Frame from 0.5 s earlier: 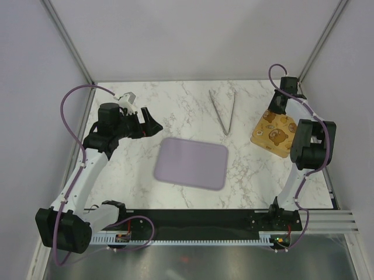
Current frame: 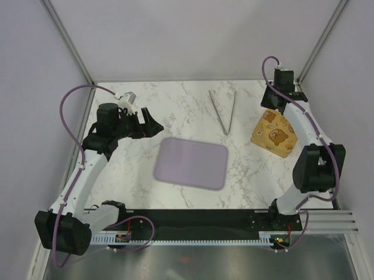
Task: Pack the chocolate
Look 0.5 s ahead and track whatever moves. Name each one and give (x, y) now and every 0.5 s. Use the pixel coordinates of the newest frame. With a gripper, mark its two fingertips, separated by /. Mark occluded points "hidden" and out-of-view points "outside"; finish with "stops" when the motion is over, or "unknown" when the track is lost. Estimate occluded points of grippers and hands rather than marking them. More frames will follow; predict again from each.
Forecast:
robot's right gripper: (264, 104)/(264, 104) (231, 122)/(248, 123)

